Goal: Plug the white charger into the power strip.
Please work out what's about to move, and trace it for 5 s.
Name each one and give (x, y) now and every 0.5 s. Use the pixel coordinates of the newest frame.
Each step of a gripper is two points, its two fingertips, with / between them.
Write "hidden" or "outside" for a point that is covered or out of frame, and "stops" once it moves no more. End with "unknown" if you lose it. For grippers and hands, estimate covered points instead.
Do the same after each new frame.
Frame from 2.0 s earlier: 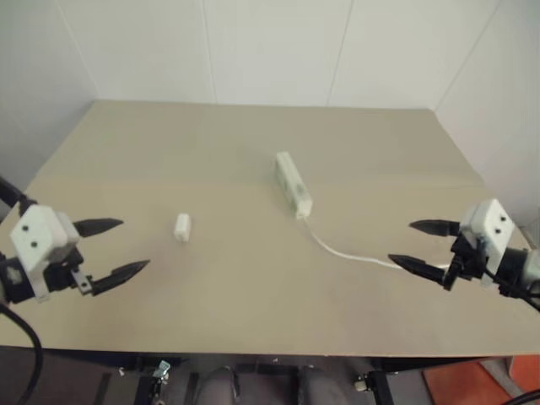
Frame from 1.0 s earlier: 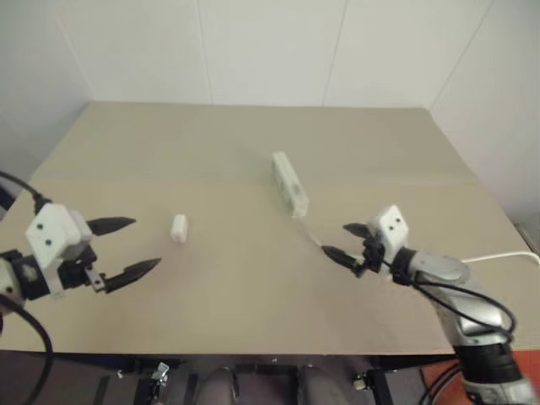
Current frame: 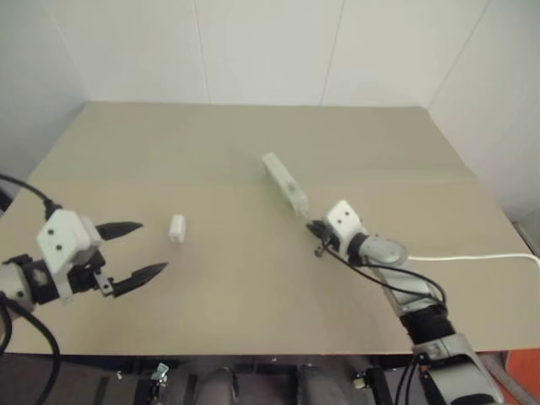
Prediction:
white power strip with blue sockets: (285, 183) (262, 246) (266, 247) (266, 247) (263, 247) (263, 247) (256, 246) (254, 259) (252, 271) (250, 281) (248, 279)
white charger: (177, 229) (174, 230) (177, 229) (177, 229) (175, 230) (175, 230) (169, 231) (168, 231) stops
left gripper: (143, 225)/(168, 262) (147, 226)/(171, 264) (151, 227)/(173, 265) (156, 230)/(177, 267) (156, 229)/(178, 267) (157, 228)/(179, 266) (157, 228)/(179, 266) (151, 205)/(174, 240) (145, 181)/(169, 215) (132, 146)/(163, 167) (140, 187)/(178, 187)
right gripper: (312, 221)/(305, 224) (316, 261)/(316, 269) (337, 256)/(333, 295) (300, 247)/(279, 272) (292, 242)/(271, 265) (294, 246)/(273, 272) (286, 244)/(266, 267) (283, 250)/(270, 277) (281, 255)/(274, 287) (278, 260)/(277, 295) (278, 259)/(275, 295)

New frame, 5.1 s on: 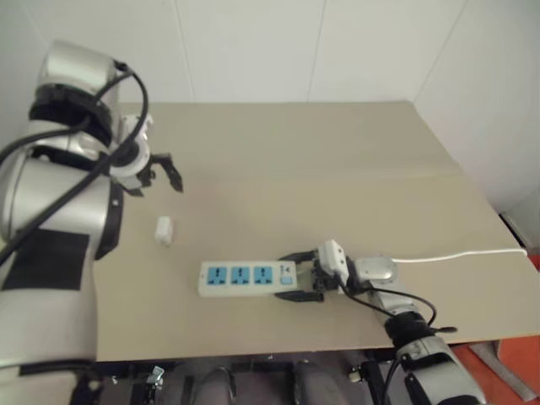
white charger: (164, 230) (165, 230) (166, 230) (168, 230) (161, 224) (138, 208) (164, 254) (164, 260) stops
left gripper: (142, 196)/(181, 192) (145, 220)/(184, 215) (149, 227)/(186, 222) (156, 230)/(186, 226) (157, 222)/(172, 223) (143, 202)/(153, 213) (168, 247)/(175, 264) (169, 245)/(176, 276) (175, 240)/(185, 268) (180, 244)/(190, 273) (174, 252)/(181, 266)

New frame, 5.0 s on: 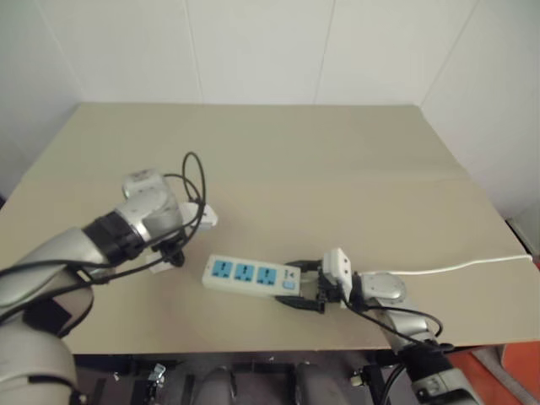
white charger: (162, 261) (162, 260) (161, 260) (161, 260) (178, 244) (198, 225) (219, 206) (248, 194) (265, 232) (267, 258) (268, 267)
left gripper: (174, 252)/(181, 266) (173, 250)/(180, 268) (172, 247)/(179, 271) (170, 244)/(177, 274) (183, 230)/(190, 256) (204, 211)/(212, 231) (224, 192)/(234, 207) (252, 177)/(263, 192) (273, 214)/(281, 232) (277, 243)/(282, 261) (277, 254)/(281, 272)

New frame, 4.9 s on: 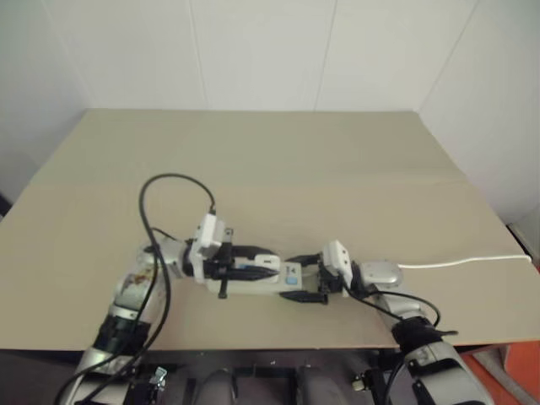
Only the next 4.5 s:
white charger: (267, 267) (269, 266) (270, 265) (269, 268) (271, 271) (267, 275) (265, 276) (267, 277) stops
left gripper: (276, 254)/(280, 273) (280, 252)/(283, 270) (280, 252)/(283, 269) (278, 255)/(281, 272) (280, 258)/(283, 275) (277, 263)/(279, 279) (267, 264)/(269, 283) (233, 260)/(235, 287) (199, 256)/(200, 290) (165, 253)/(171, 293)
right gripper: (284, 261)/(279, 294) (284, 261)/(279, 294) (284, 261)/(279, 294) (284, 261)/(278, 295) (284, 262)/(278, 295) (282, 263)/(276, 296) (286, 263)/(279, 297) (310, 261)/(305, 296) (334, 259)/(331, 295) (362, 258)/(354, 294)

